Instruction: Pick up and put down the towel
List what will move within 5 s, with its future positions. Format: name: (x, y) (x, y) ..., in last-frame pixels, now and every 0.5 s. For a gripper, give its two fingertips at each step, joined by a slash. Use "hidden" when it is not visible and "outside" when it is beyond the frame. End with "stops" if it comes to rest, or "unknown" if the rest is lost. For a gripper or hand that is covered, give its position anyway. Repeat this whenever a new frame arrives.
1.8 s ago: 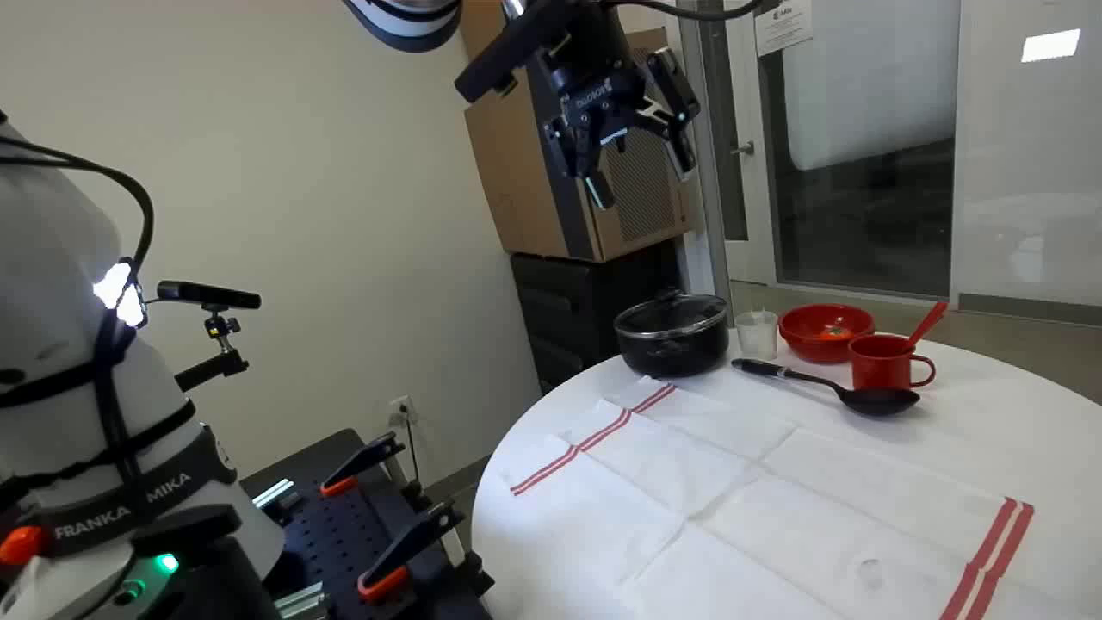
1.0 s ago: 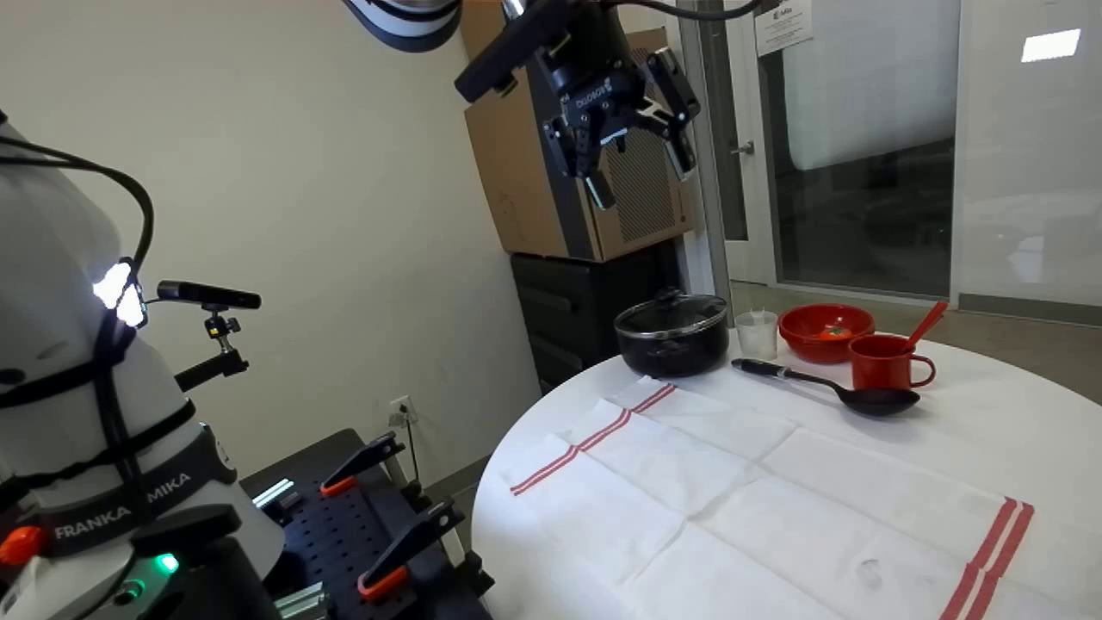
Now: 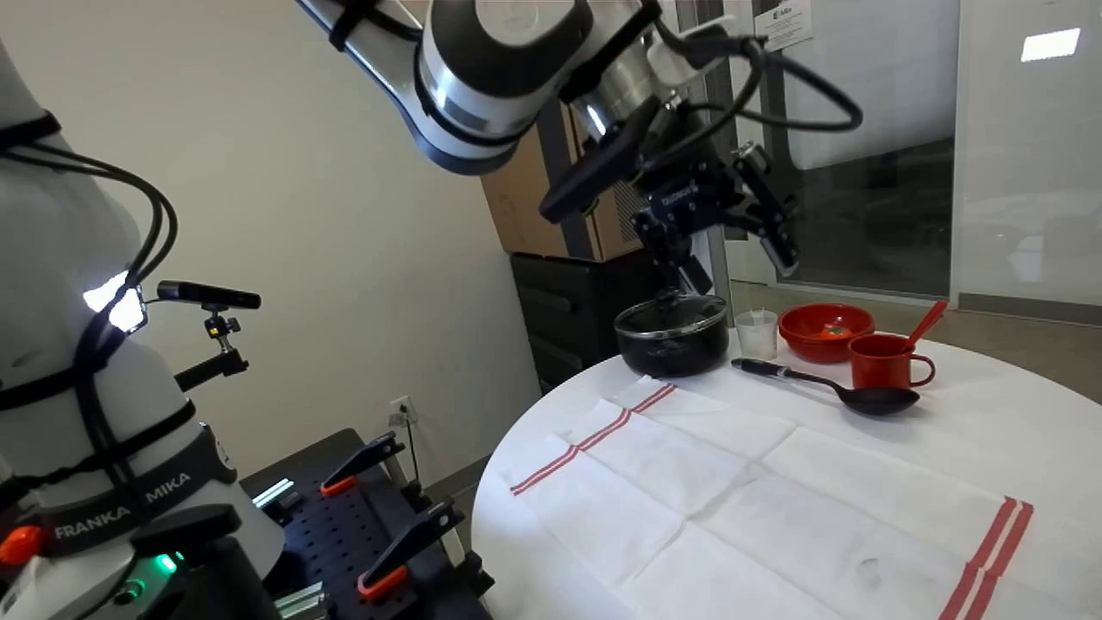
gripper: (790, 269)/(711, 290) (735, 311)/(675, 319) (722, 386)/(660, 384) (734, 433)/(668, 426) (728, 438)/(663, 437) (724, 459)/(664, 449) (751, 451)/(695, 439) (748, 470)/(694, 454) (738, 491)/(703, 477) (724, 476)/(721, 474) (725, 411)/(725, 411)

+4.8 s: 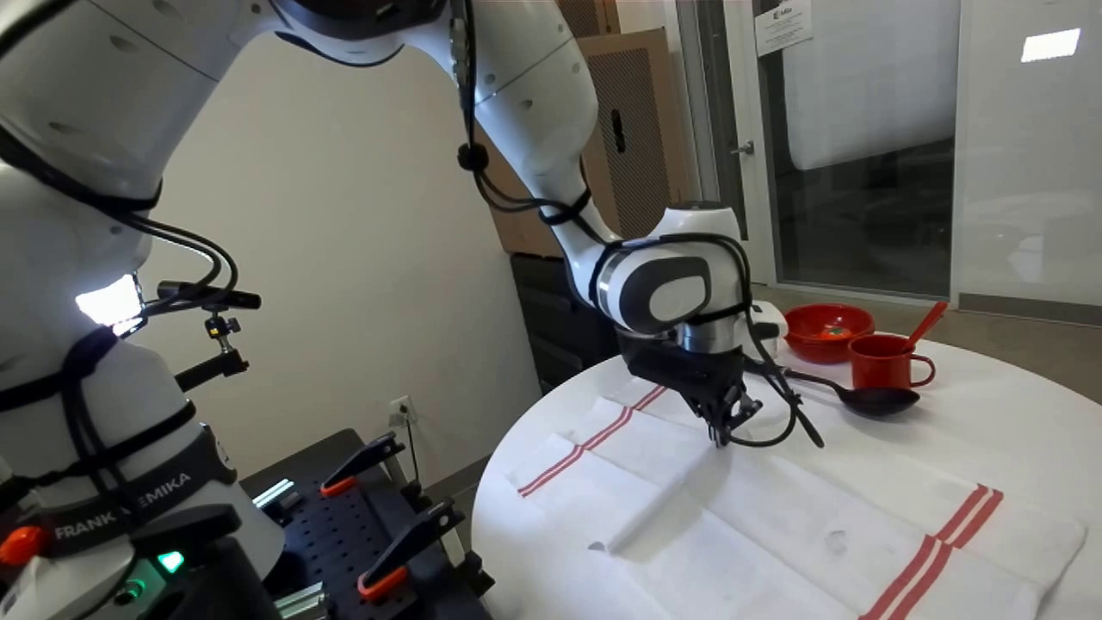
white towel with red stripes: (778, 513) (768, 467) (758, 420) (754, 407) (749, 394) (747, 384) (763, 406) (758, 427) (758, 438) (759, 445) (760, 449)
gripper: (722, 444)/(721, 444) (728, 351)/(728, 351) (713, 275)/(713, 275) (713, 236)/(712, 236) (711, 230)/(710, 231) (712, 233)/(711, 233) (734, 269)/(734, 269) (718, 326)/(718, 326) (724, 361)/(724, 360) (717, 373)/(717, 373) (714, 394)/(714, 394)

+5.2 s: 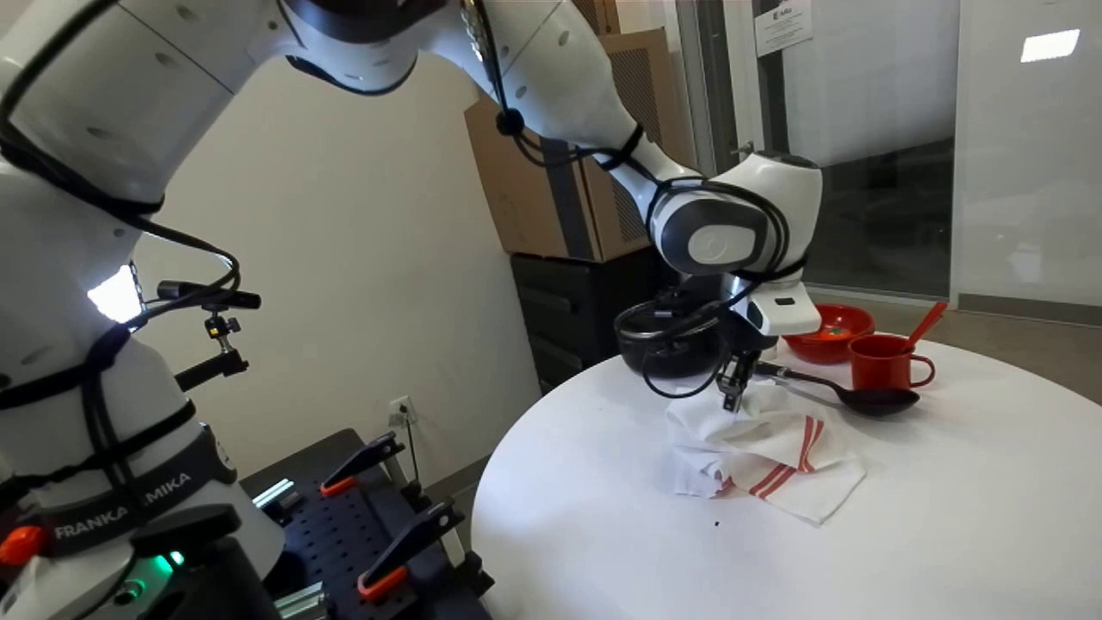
gripper: (731, 410)/(731, 410) (741, 423)/(742, 423) (731, 436)/(731, 436) (742, 426)/(742, 426) (729, 443)/(730, 443) (727, 462)/(743, 461) (718, 464)/(761, 448) (679, 445)/(714, 413) (660, 418)/(678, 382) (652, 366)/(650, 336) (644, 348)/(632, 323)

